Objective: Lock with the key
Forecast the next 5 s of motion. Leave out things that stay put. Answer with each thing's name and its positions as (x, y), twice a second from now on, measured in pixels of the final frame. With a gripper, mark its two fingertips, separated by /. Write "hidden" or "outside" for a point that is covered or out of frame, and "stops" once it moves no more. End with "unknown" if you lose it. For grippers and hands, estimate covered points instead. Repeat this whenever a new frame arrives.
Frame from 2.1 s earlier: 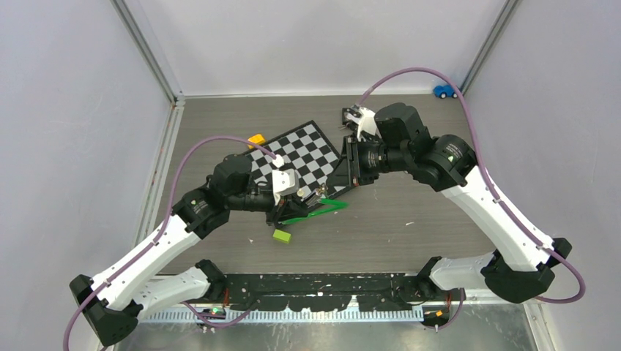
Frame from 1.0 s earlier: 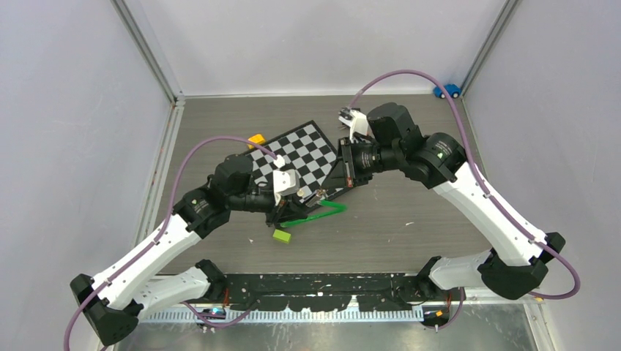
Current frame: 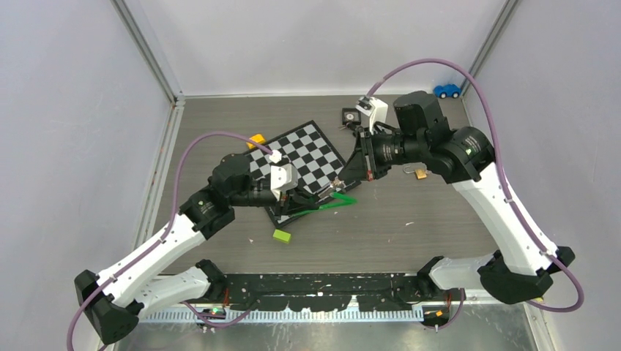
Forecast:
green cable lock: (323, 204) (328, 216) (332, 225) (332, 231) (329, 234) stops
small keys on a ring: (337, 184) (342, 193) (347, 198) (348, 202) (346, 206) (346, 207) (346, 209) (348, 214) (349, 215) (352, 214) (361, 208)
robot's left gripper: (318, 202)/(318, 205) (323, 212)/(323, 215) (326, 223)/(326, 225) (326, 225)/(325, 227) stops
robot's right gripper: (343, 175)/(343, 175) (345, 181)/(345, 181) (353, 196)/(353, 196) (353, 202)/(354, 192) (342, 184)/(351, 176) (344, 199)/(351, 194) (344, 202)/(346, 200) (343, 206)/(344, 205) (347, 208)/(347, 208) (349, 209)/(349, 209) (355, 203)/(355, 203)

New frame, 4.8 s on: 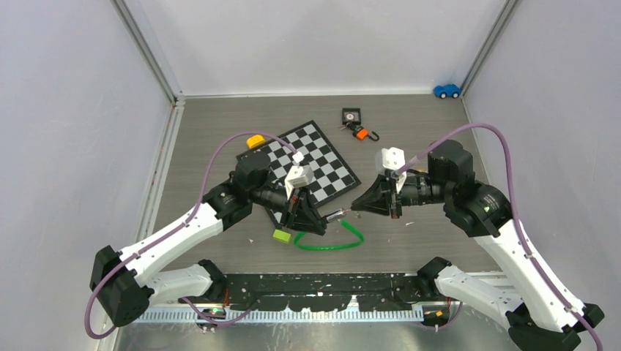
green cable lock: (328, 232) (324, 237) (326, 221) (334, 210) (347, 197) (357, 187) (364, 180) stops
small keys on a ring: (356, 211) (371, 199) (380, 202) (387, 219) stops
robot's left gripper: (325, 228)/(324, 231) (321, 232)/(321, 234) (325, 214)/(325, 216) (335, 200)/(336, 201) (373, 195)/(374, 196) (341, 179)/(356, 185) (323, 163)/(343, 174) (305, 160)/(327, 172) (298, 166)/(319, 180) stops
robot's right gripper: (353, 204)/(353, 204) (366, 189)/(366, 189) (382, 186)/(382, 186) (387, 208)/(395, 210) (414, 185)/(423, 190) (424, 189)/(433, 194) (425, 176)/(437, 183) (424, 159)/(437, 174) (418, 164)/(429, 180) (417, 171)/(428, 185) (421, 173)/(427, 180)

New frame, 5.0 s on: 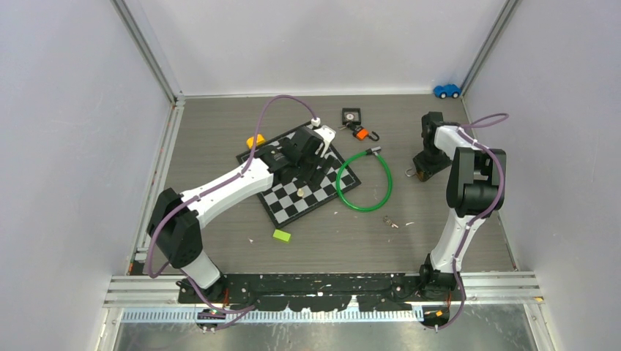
brass padlock: (418, 174) (408, 165) (372, 149) (367, 155) (373, 166) (377, 172) (379, 176) (378, 176) (375, 174) stops
robot's left gripper: (297, 164)/(318, 178) (293, 153)/(316, 165) (348, 177)/(356, 209) (360, 171)/(364, 185) (366, 176)/(368, 187) (367, 164)/(371, 178) (371, 172)/(373, 184) (366, 175)/(370, 188) (349, 147)/(362, 167) (343, 152)/(357, 174) (344, 137)/(360, 160)
robot's right gripper: (421, 173)/(427, 181) (422, 154)/(427, 163) (374, 144)/(380, 153) (373, 154)/(379, 163) (379, 163)/(385, 172) (379, 166)/(384, 175) (382, 169)/(388, 179) (381, 169)/(387, 178) stops

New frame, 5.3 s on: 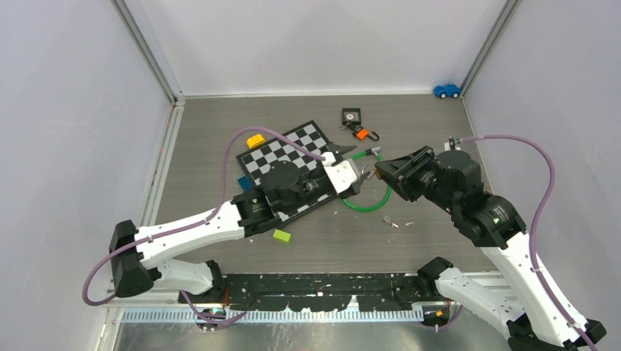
brass padlock: (374, 174) (375, 175) (376, 176) (377, 176) (380, 169) (384, 162) (384, 161) (384, 161) (384, 159) (383, 157) (362, 173)
robot's left gripper: (357, 148)/(370, 171) (358, 153)/(370, 176) (358, 155)/(370, 178) (358, 156)/(371, 178) (342, 160)/(359, 184) (360, 164)/(372, 183) (372, 163)/(381, 177) (372, 157)/(381, 170) (377, 159)/(383, 166) (376, 162)/(377, 163) (341, 161)/(342, 161)
robot's right gripper: (378, 166)/(383, 175) (378, 167)/(383, 176) (378, 167)/(383, 176) (379, 168)/(383, 177) (385, 163)/(388, 172) (385, 154)/(387, 161) (385, 153)/(388, 160) (385, 154)/(388, 160) (386, 154)/(388, 161) (387, 158)/(394, 167) (375, 175)/(387, 172)

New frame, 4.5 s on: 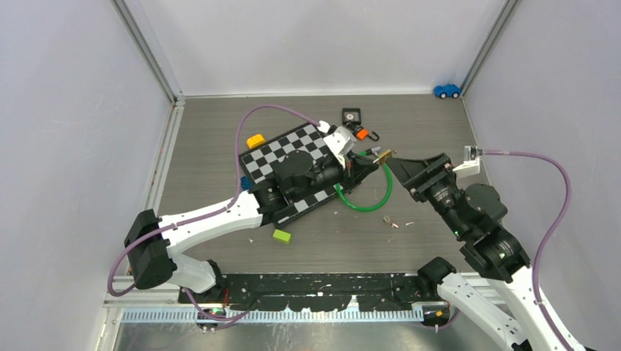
brass padlock: (382, 157) (362, 173) (344, 190) (348, 196) (352, 198) (355, 197) (355, 197) (356, 197) stops
robot's left gripper: (376, 162)/(376, 163) (341, 161)/(341, 162) (334, 192)/(334, 193) (336, 202)/(336, 203) (343, 199)/(343, 200) (345, 198)/(344, 198) (346, 198)/(346, 200) (348, 192)/(347, 202) (348, 194)/(347, 200) stops
robot's right gripper: (387, 159)/(395, 167) (375, 175)/(386, 172) (358, 197)/(362, 181) (356, 200)/(358, 183) (356, 204)/(357, 189) (354, 202)/(355, 192) (354, 198)/(354, 195) (357, 195)/(358, 192) stops

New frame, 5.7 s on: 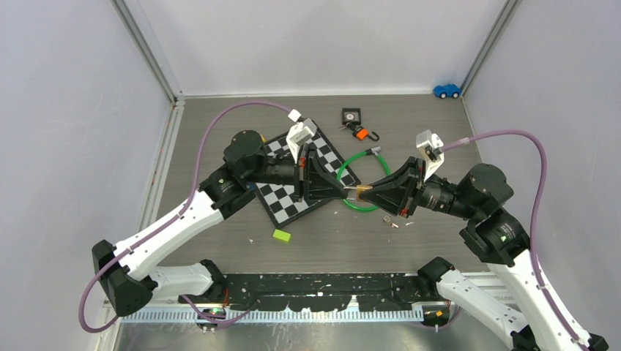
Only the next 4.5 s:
brass padlock: (359, 192) (358, 190) (358, 188) (357, 189) (357, 190) (356, 191) (354, 194) (351, 197) (350, 197) (345, 197)
robot's left gripper: (348, 194)/(348, 194) (349, 193)/(349, 193) (355, 196)/(355, 197) (361, 207)/(361, 208) (359, 206)/(359, 206) (353, 201)/(353, 201) (344, 193)/(344, 194) (340, 187)/(340, 188) (340, 185)/(340, 186) (334, 183)/(334, 184)
robot's right gripper: (360, 190)/(361, 187) (357, 189)/(358, 186) (355, 184)/(356, 181) (349, 186)/(350, 182) (351, 188)/(352, 185) (351, 187)/(352, 184) (352, 192)/(353, 188) (350, 199)/(351, 196) (348, 198)/(349, 194) (342, 195)/(343, 192)

